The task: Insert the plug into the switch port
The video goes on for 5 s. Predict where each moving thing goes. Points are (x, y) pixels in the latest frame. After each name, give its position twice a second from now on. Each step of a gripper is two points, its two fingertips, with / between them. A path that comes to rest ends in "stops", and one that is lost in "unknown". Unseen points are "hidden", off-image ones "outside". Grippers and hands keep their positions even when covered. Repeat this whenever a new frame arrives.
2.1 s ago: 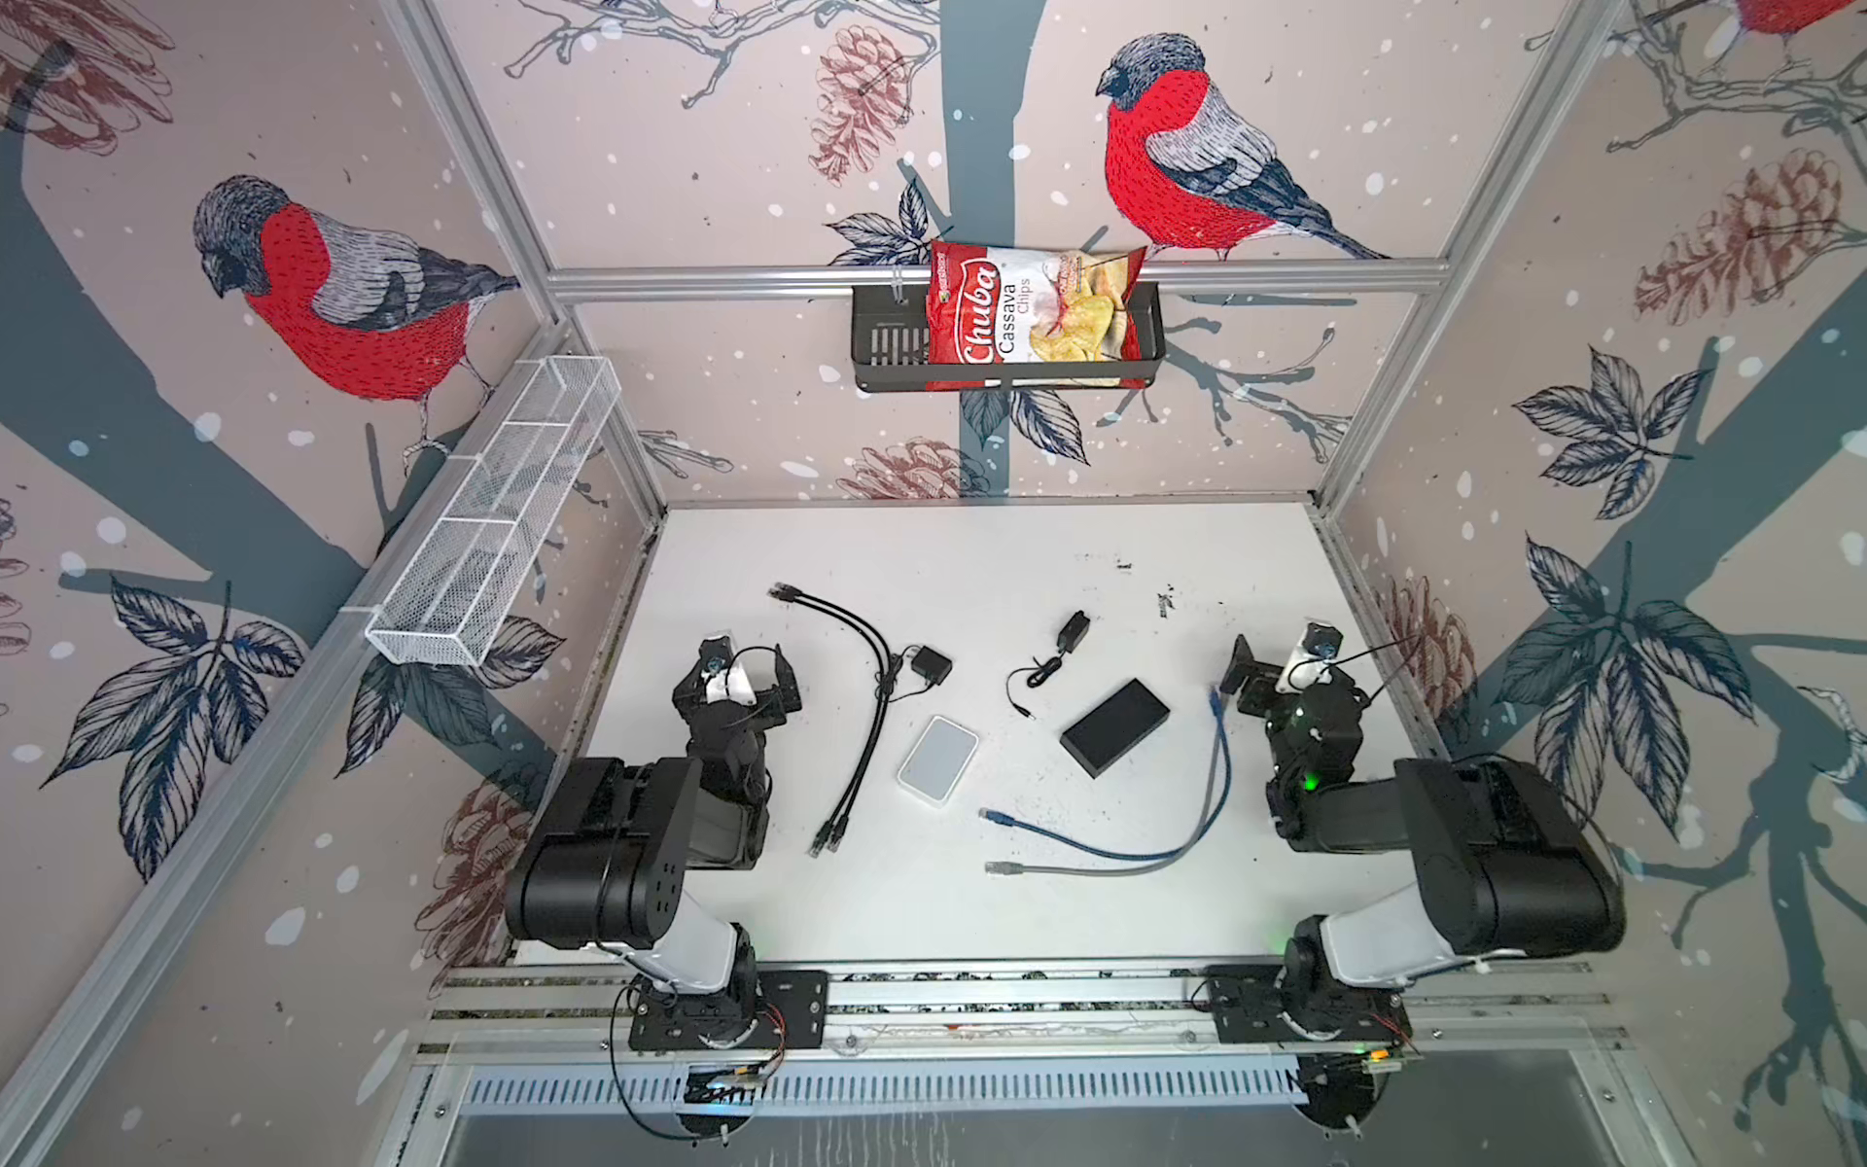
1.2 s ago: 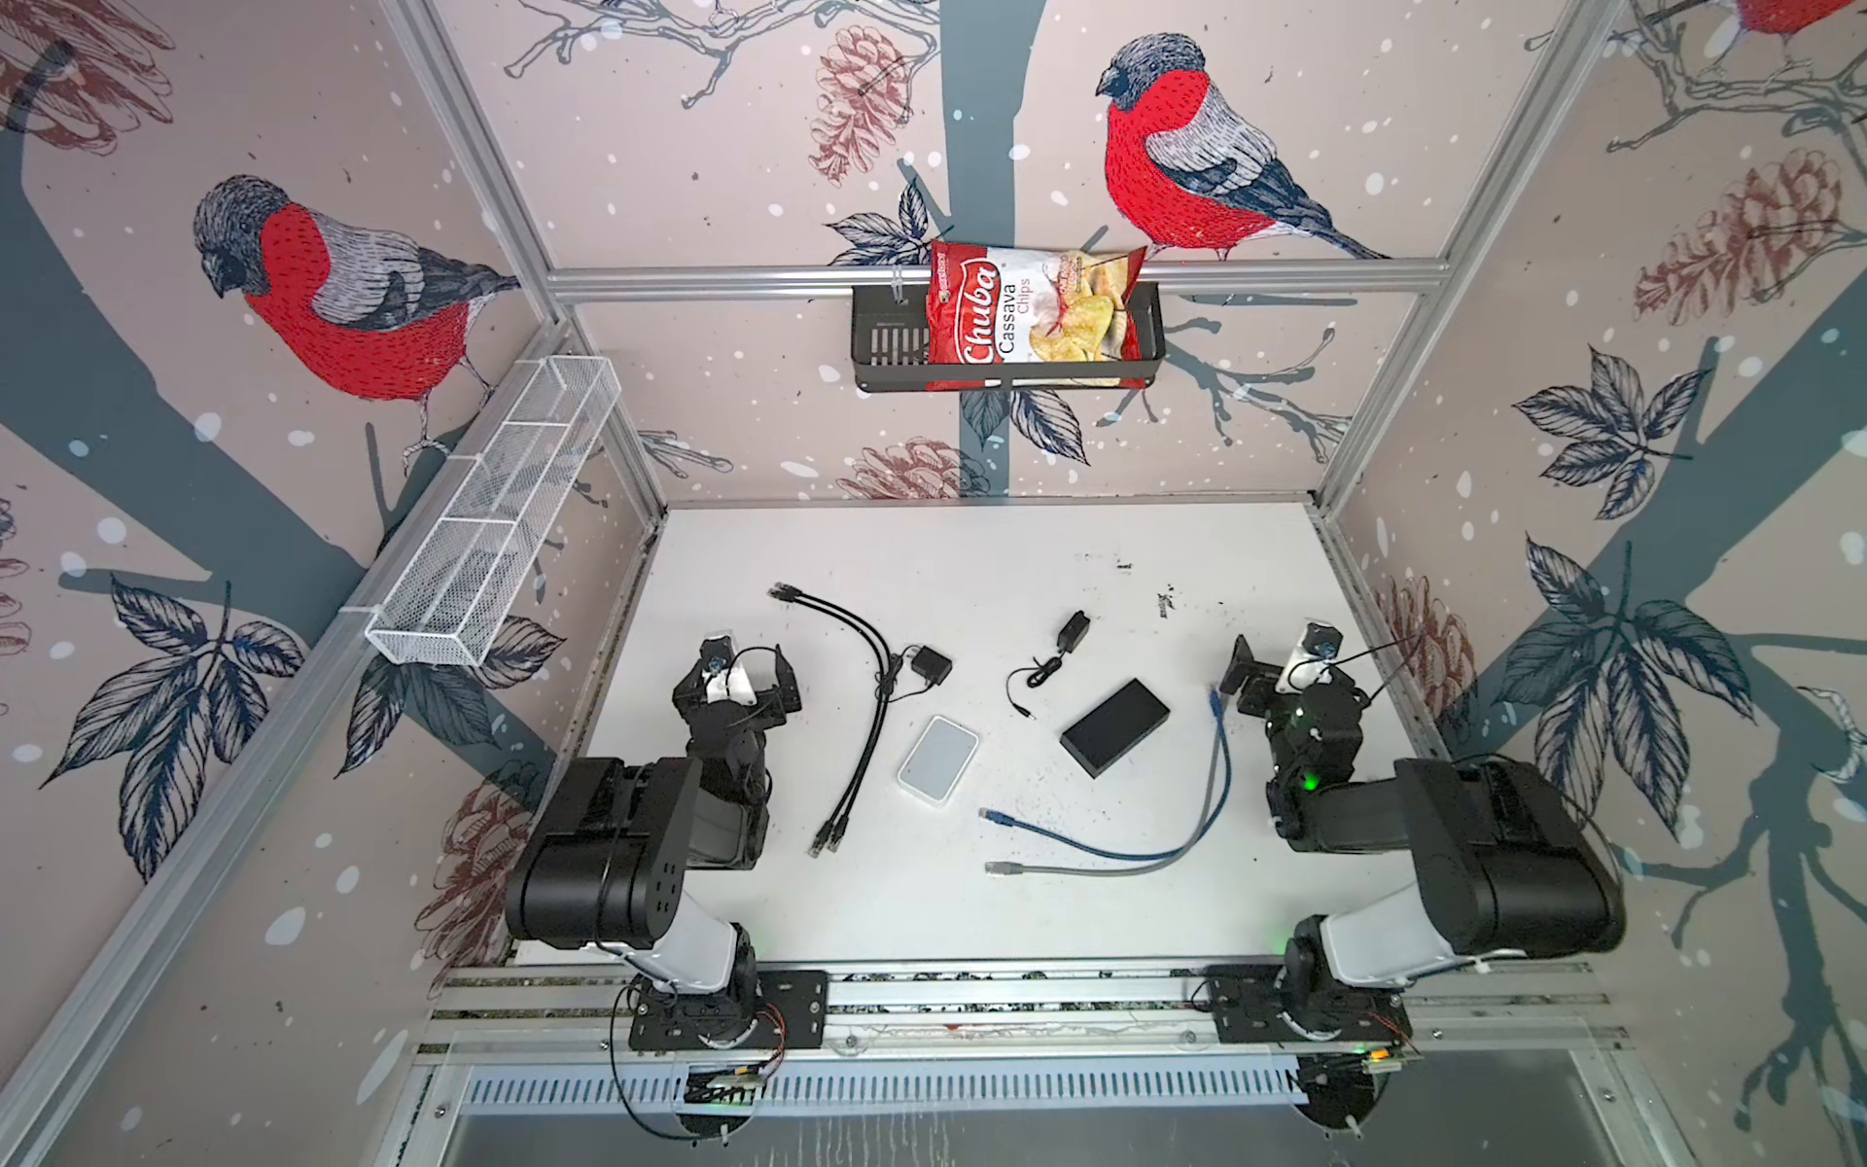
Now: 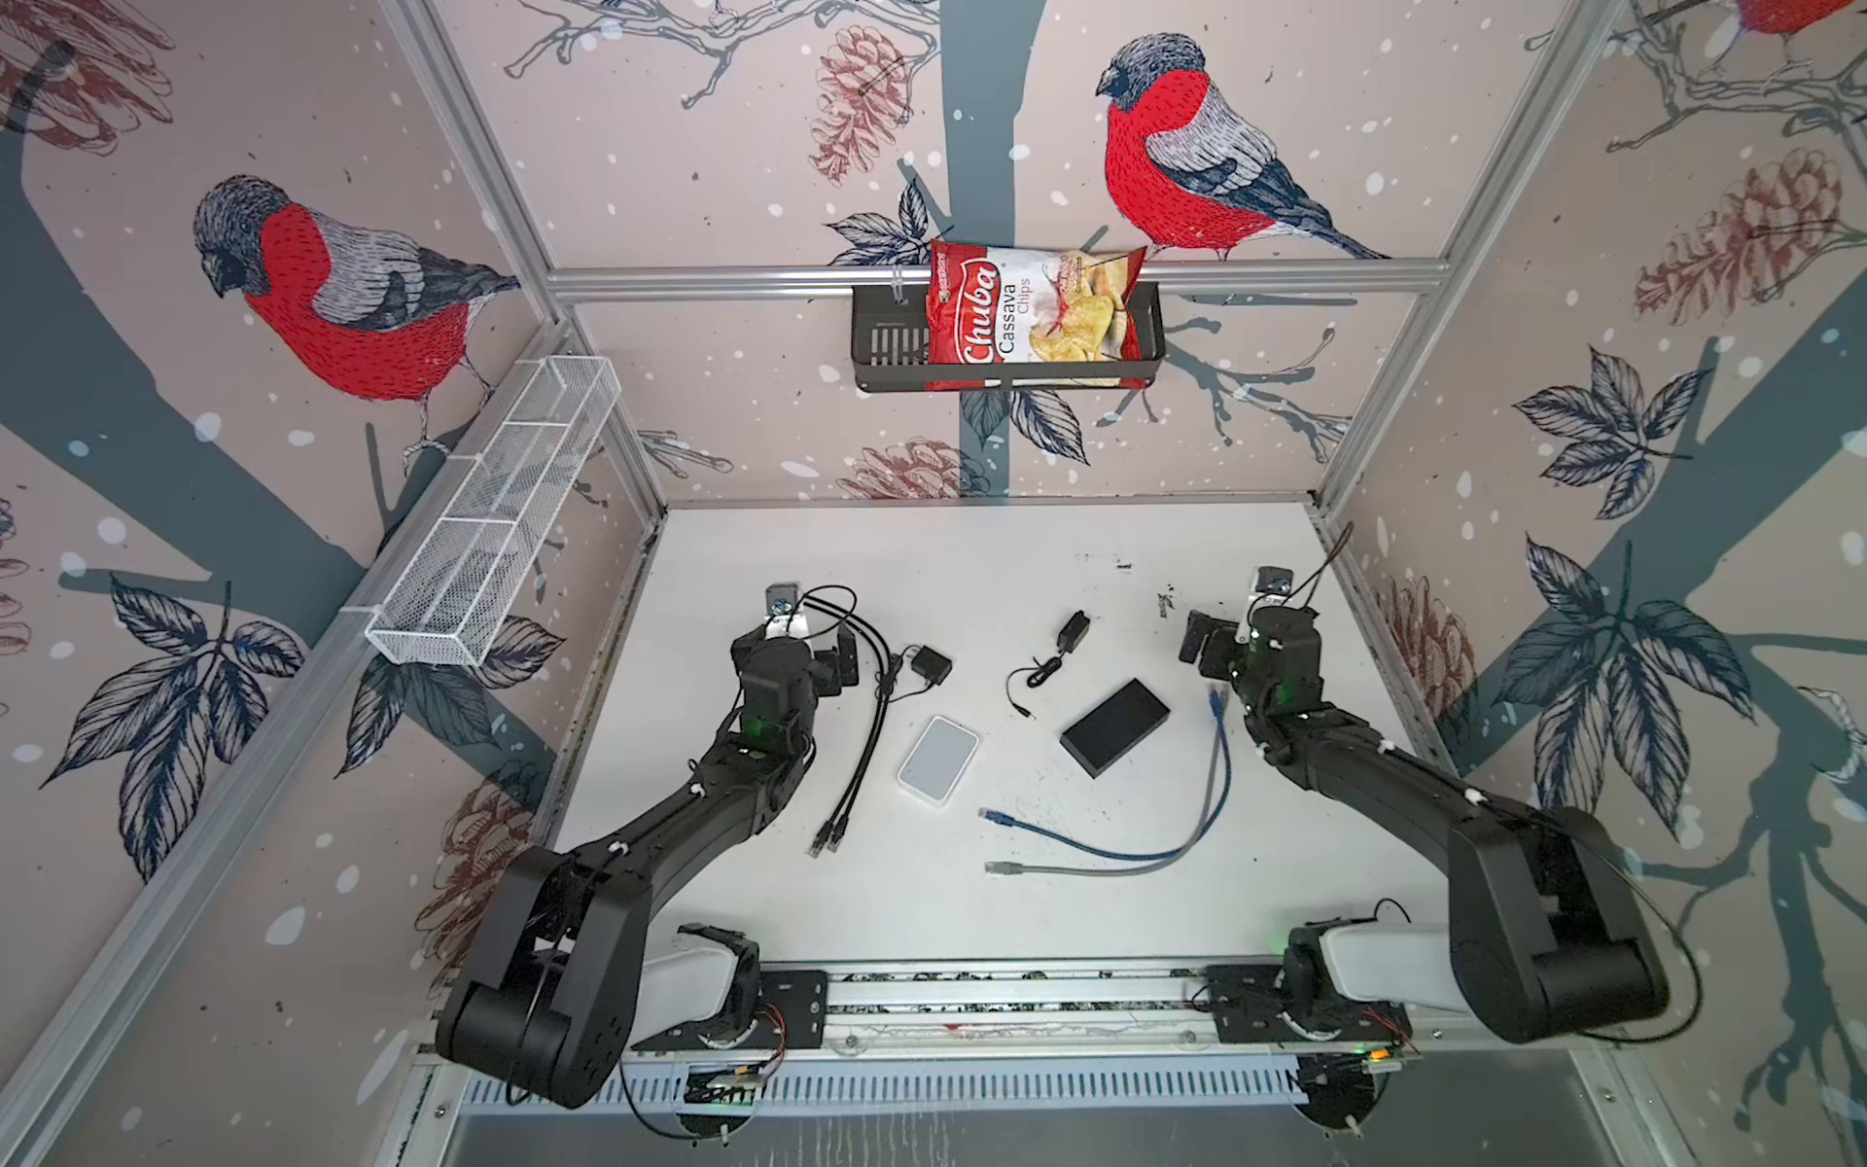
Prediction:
small white network switch: (936, 759) (936, 759) (936, 759) (936, 759) (936, 759) (936, 759) (933, 759) hidden (855, 697) stops
robot's left gripper: (766, 627)/(839, 623) (832, 677)/(903, 685) (855, 689)/(923, 698) (894, 712)/(957, 731) (913, 736)/(967, 760) (912, 747)/(962, 771) (916, 750)/(959, 770) (896, 729)/(945, 745) (823, 710)/(877, 707) stops
robot's right gripper: (1193, 616)/(1263, 629) (1125, 640)/(1189, 640) (1100, 643)/(1159, 640) (1088, 641)/(1141, 637) (1078, 642)/(1129, 638) (1061, 639)/(1110, 634) (1041, 636)/(1088, 629) (1022, 632)/(1066, 624) (973, 641)/(1004, 633) (923, 665)/(946, 657) (917, 665)/(937, 657)

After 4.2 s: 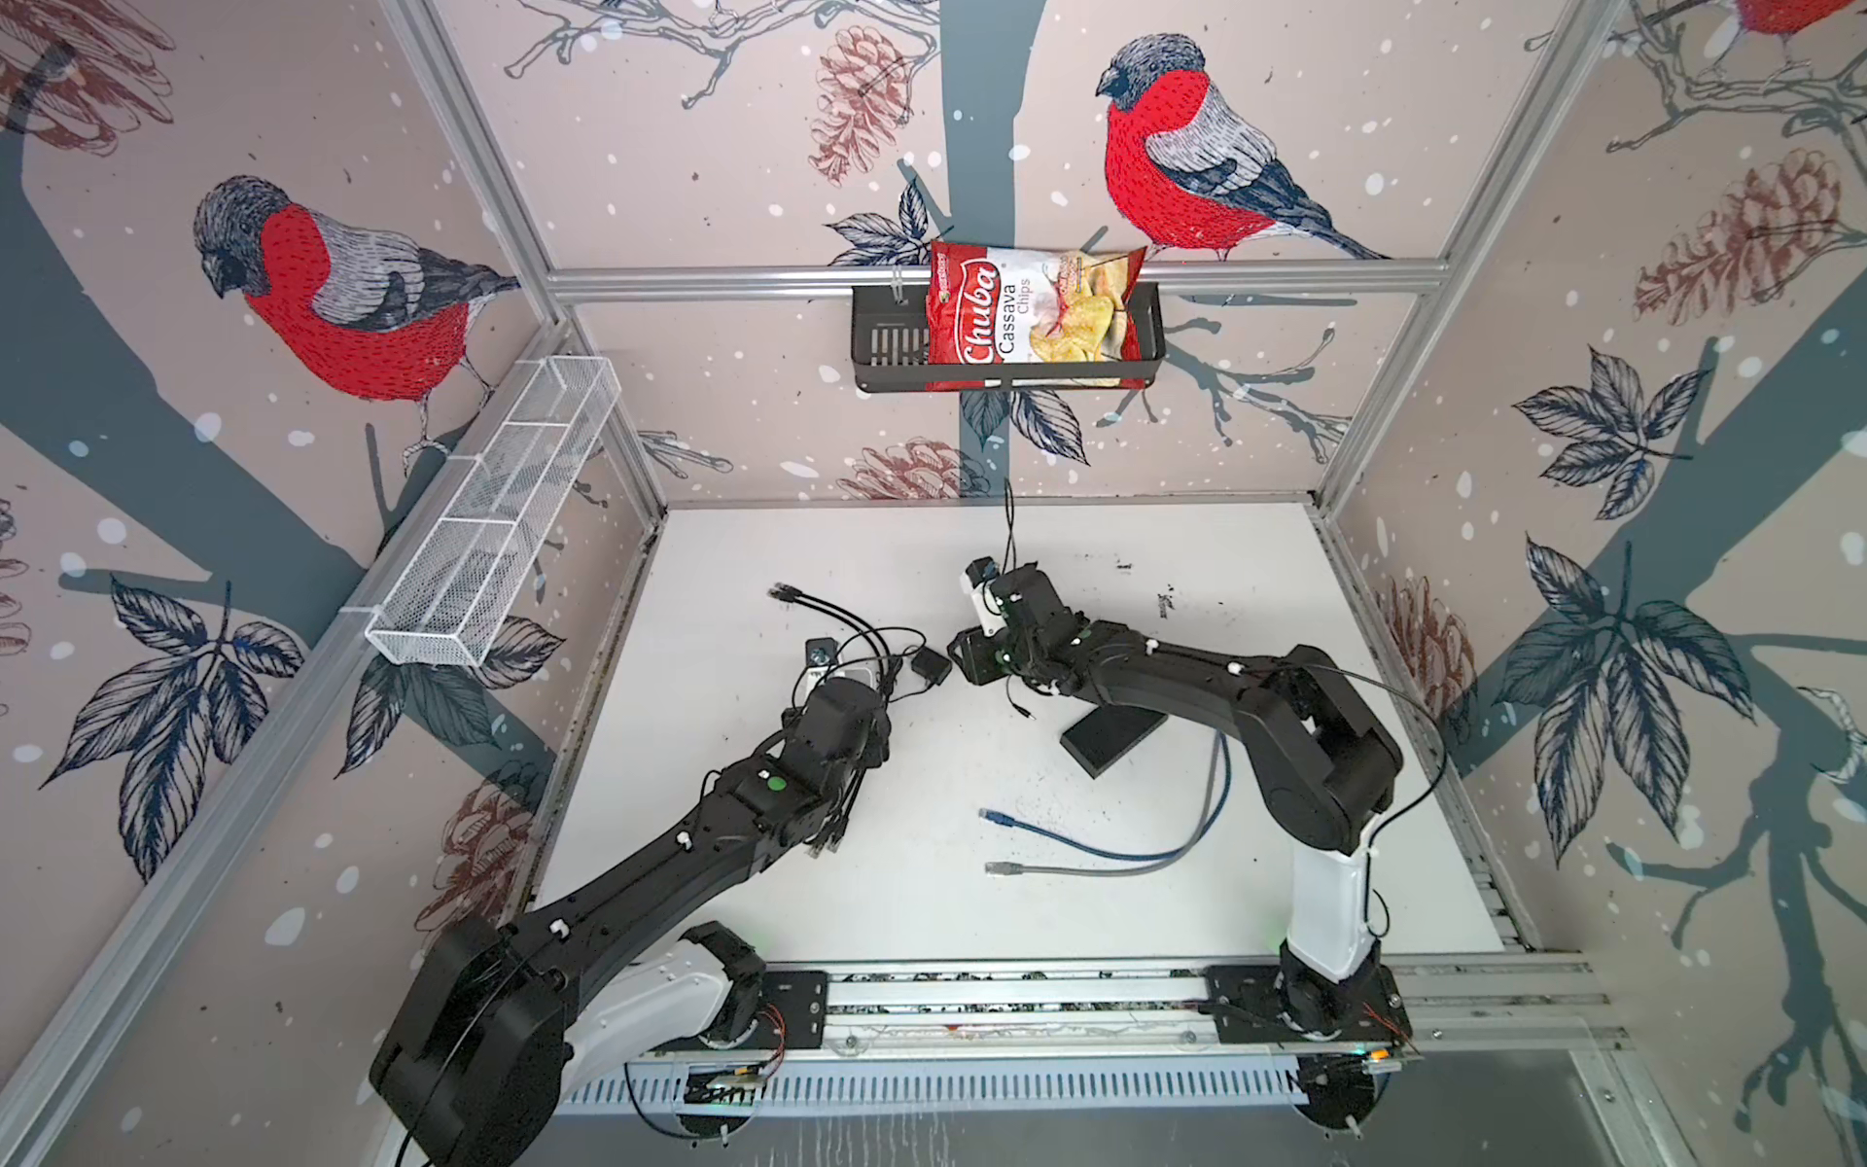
robot's right gripper: (947, 650)/(972, 641) (920, 666)/(941, 658) (917, 664)/(935, 657) (924, 659)/(934, 655) (941, 655)/(943, 655) (969, 660)/(970, 660) (985, 664)/(997, 660) (959, 672)/(976, 666) (960, 672)/(976, 666) (960, 675)/(974, 669) (974, 687)/(979, 685)

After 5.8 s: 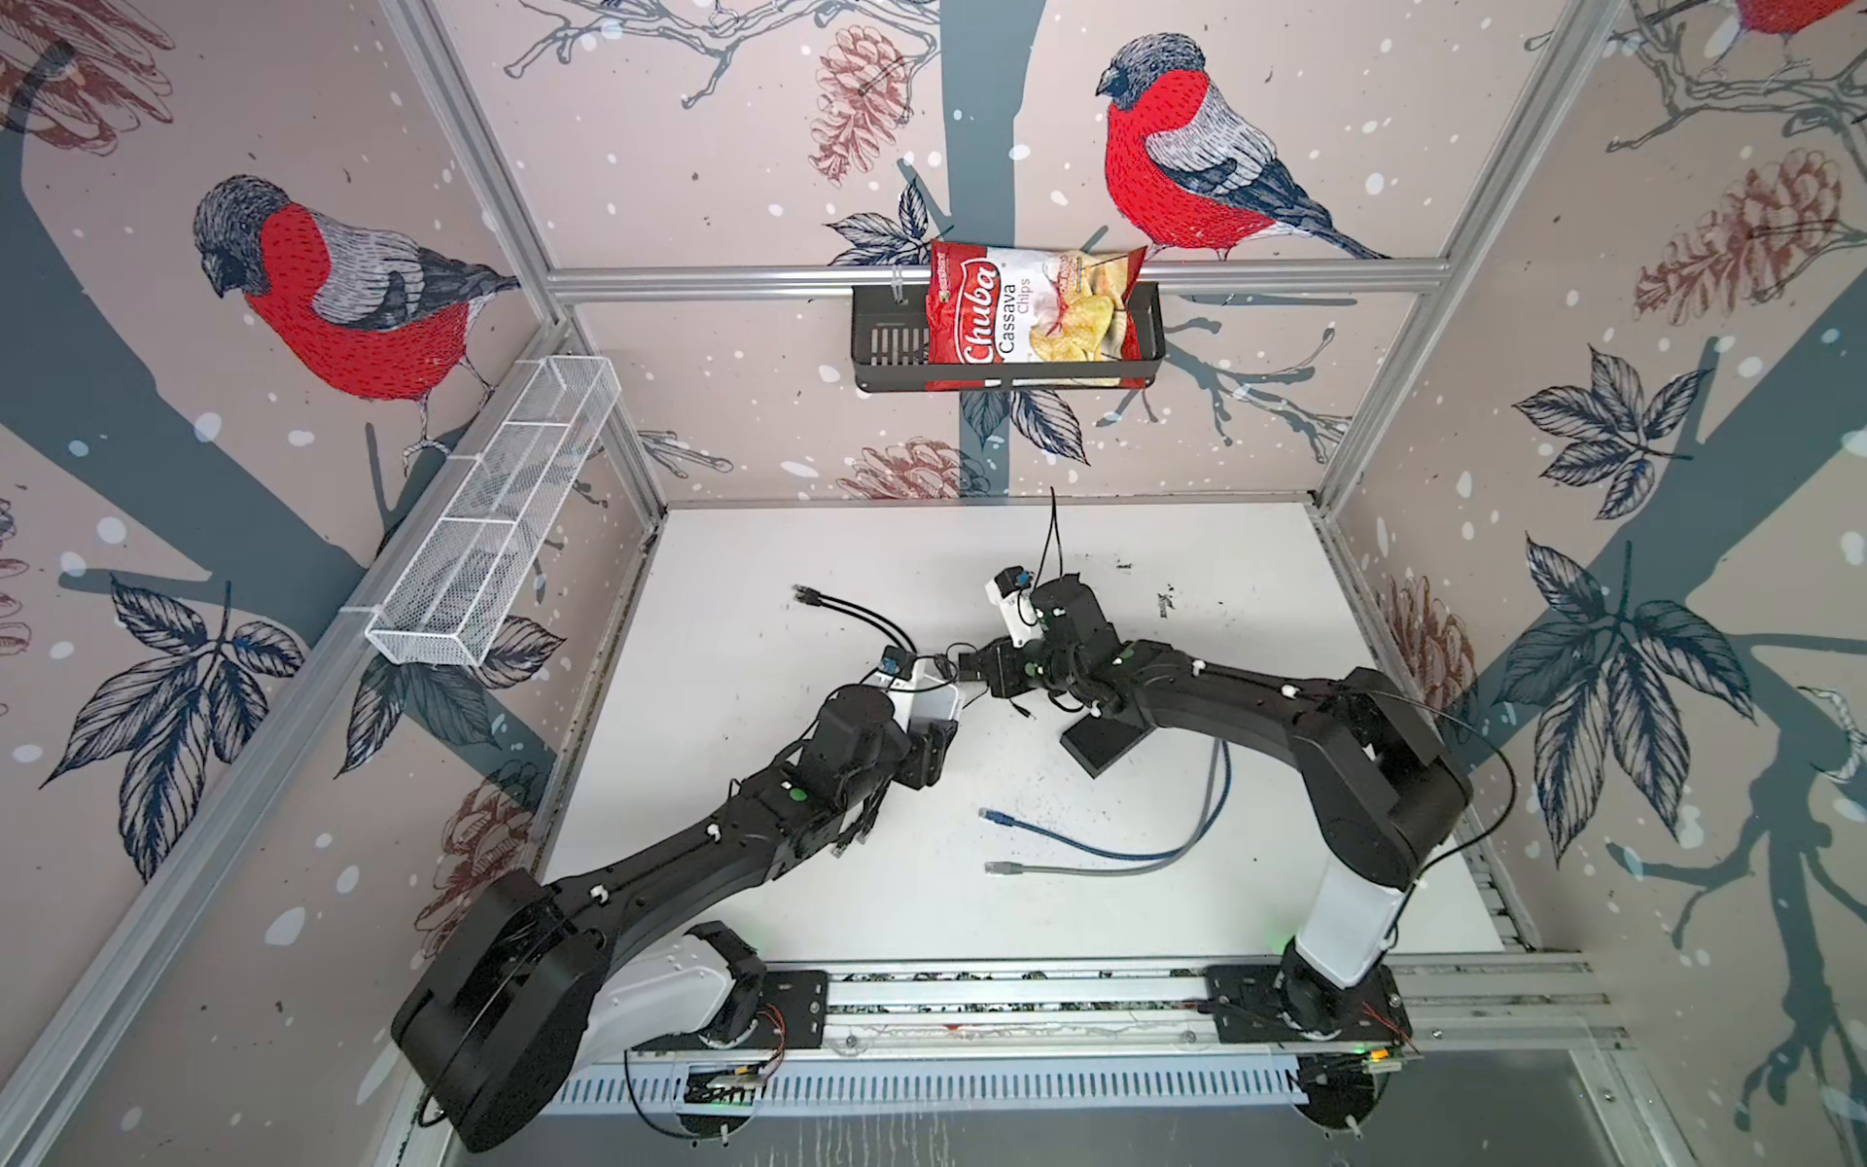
small white network switch: (928, 715) (952, 735) (957, 748) (957, 750) (957, 744) stops
robot's left gripper: (907, 708)/(953, 725) (932, 723)/(974, 753) (936, 734)/(977, 770) (938, 730)/(979, 767) (937, 724)/(979, 759) stops

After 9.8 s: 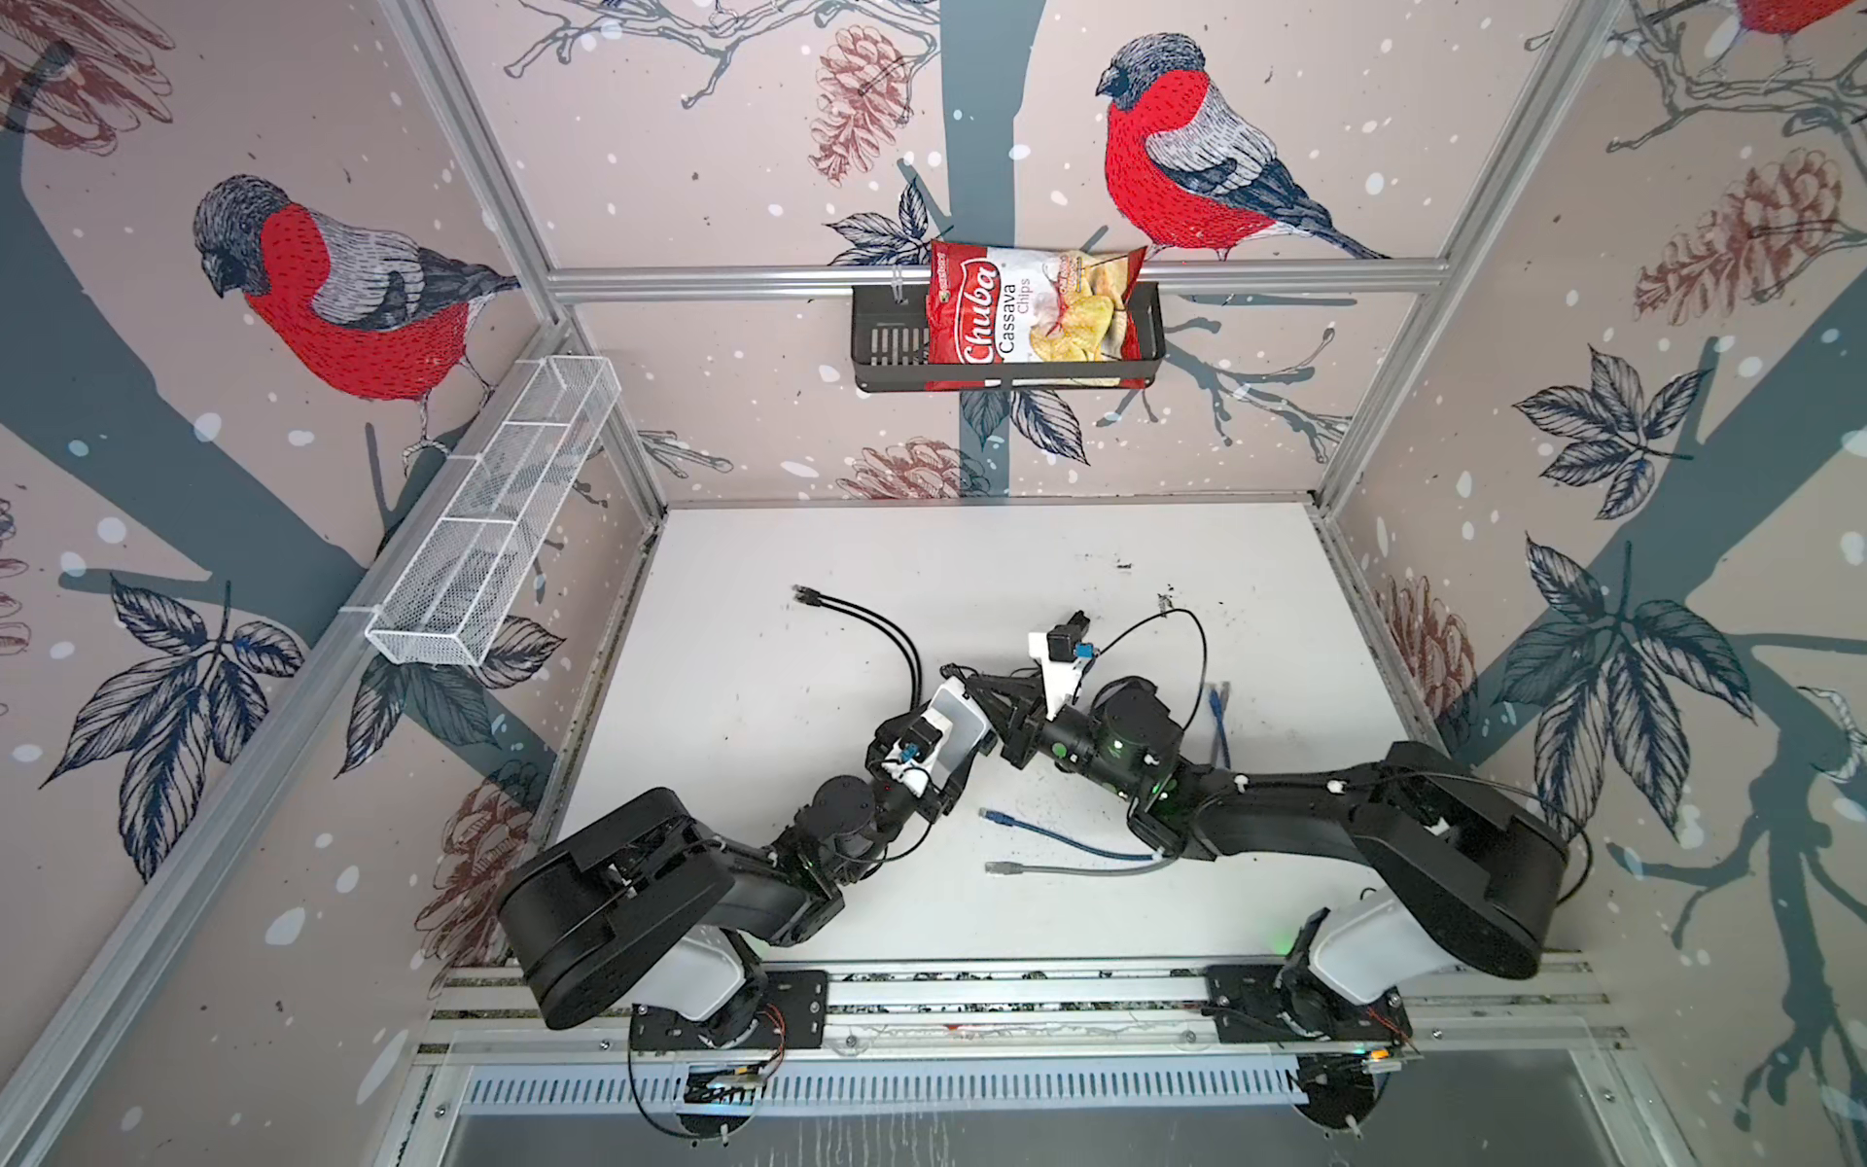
black power adapter with plug: (957, 677) (951, 674) (948, 671) (945, 668) (948, 665) (961, 658) (974, 651) (983, 648) stops
robot's right gripper: (966, 689)/(969, 687) (959, 689)/(962, 687) (957, 686)/(959, 684) (953, 688)/(956, 686) (951, 678)/(954, 675) (944, 679)/(955, 670) (969, 688)/(1000, 666) (1008, 663)/(1040, 645) (985, 665)/(1009, 649) (986, 659)/(994, 653) (982, 664)/(984, 663)

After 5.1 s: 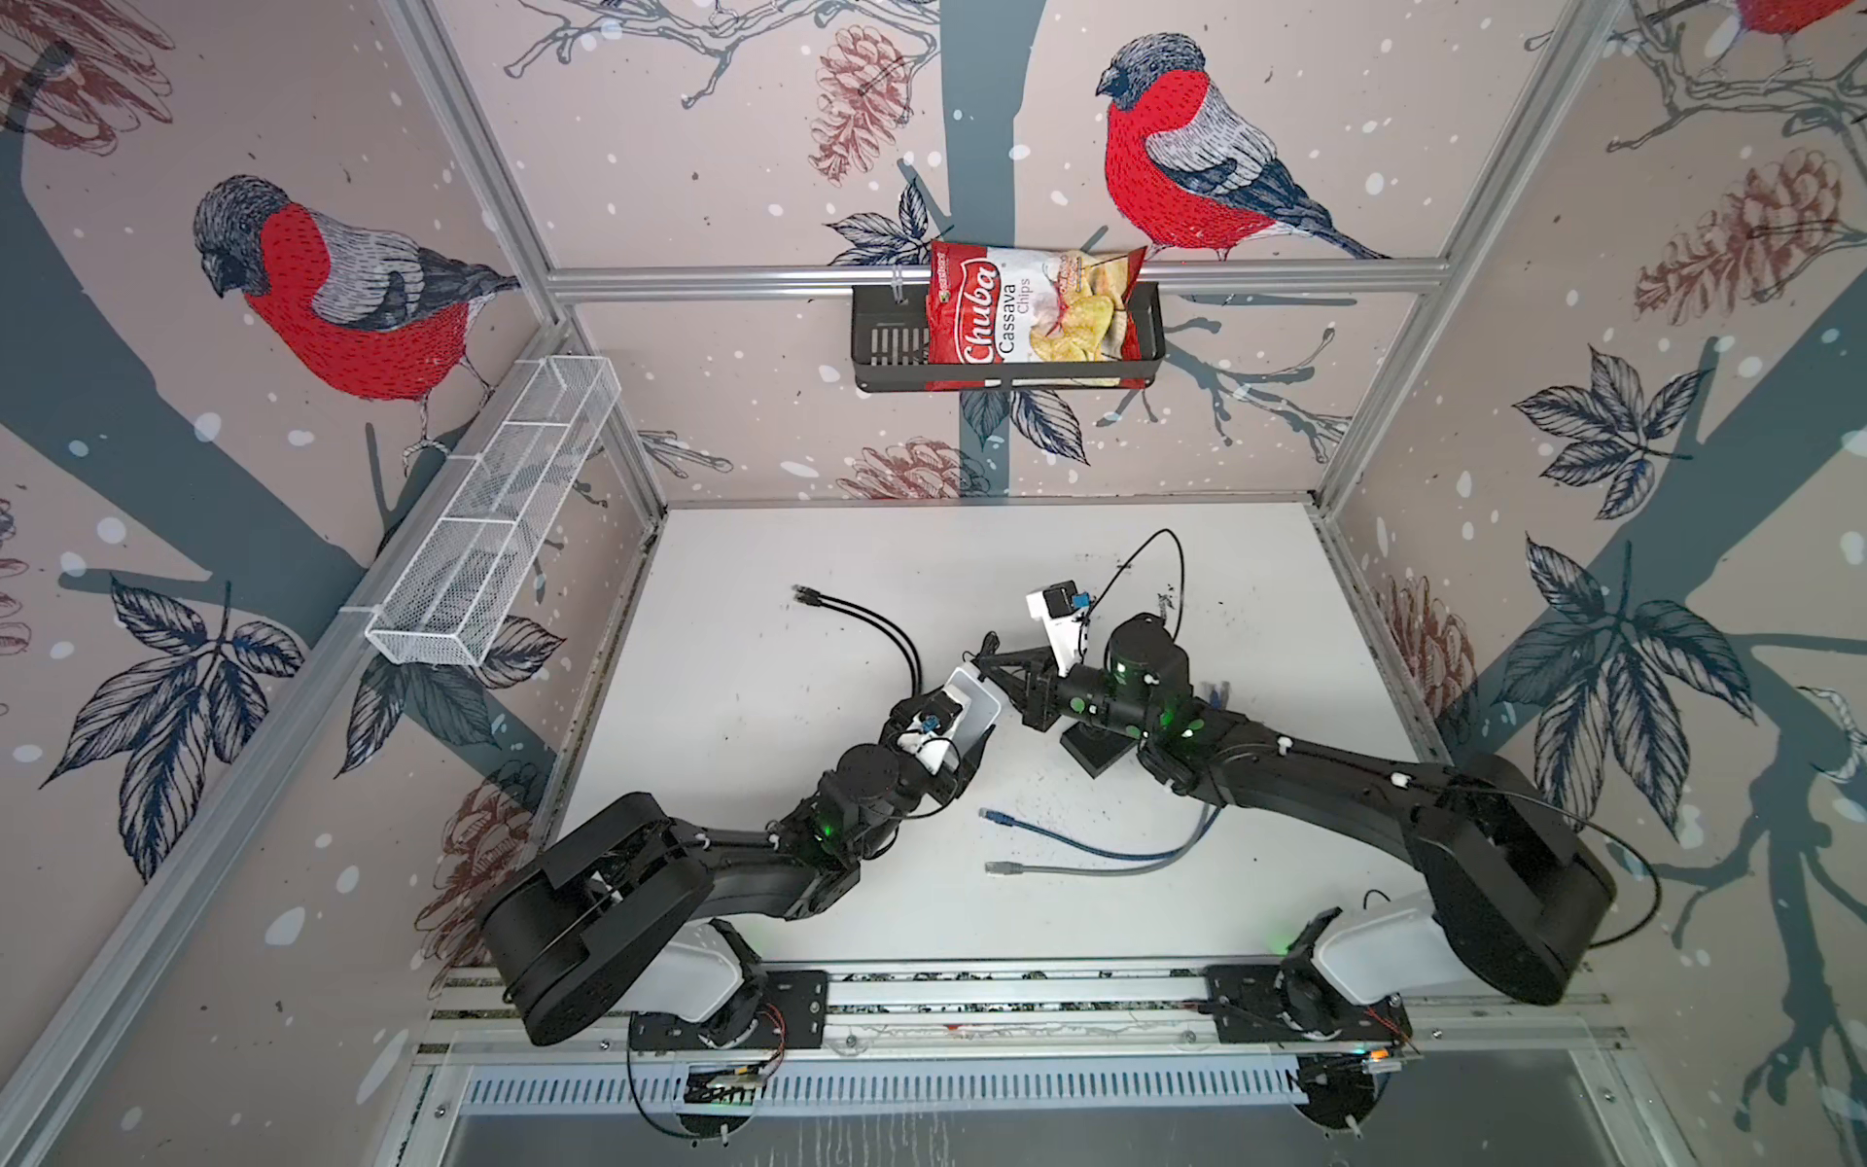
small white network switch: (966, 709) (954, 709) (945, 703) (935, 701) (935, 704) (940, 717) (947, 725) (951, 737) (952, 753) stops
black power adapter with plug: (989, 648) (980, 648) (971, 645) (964, 642) (961, 644) (960, 649) (953, 654) (944, 661) (946, 696) stops
robot's left gripper: (946, 689)/(990, 724) (938, 687)/(982, 721) (928, 680)/(974, 712) (919, 680)/(965, 711) (914, 679)/(962, 710) (920, 700)/(966, 732) (921, 707)/(967, 737) (924, 717)/(969, 745) (925, 756)/(970, 780) stops
robot's right gripper: (982, 666)/(984, 664) (970, 666)/(972, 665) (956, 663)/(958, 661) (945, 665)/(948, 663) (944, 656)/(946, 654) (943, 681)/(952, 674) (952, 705)/(984, 684) (1005, 675)/(1053, 653) (1015, 667)/(1069, 652) (1011, 680)/(1063, 664) (1009, 686)/(1062, 667)

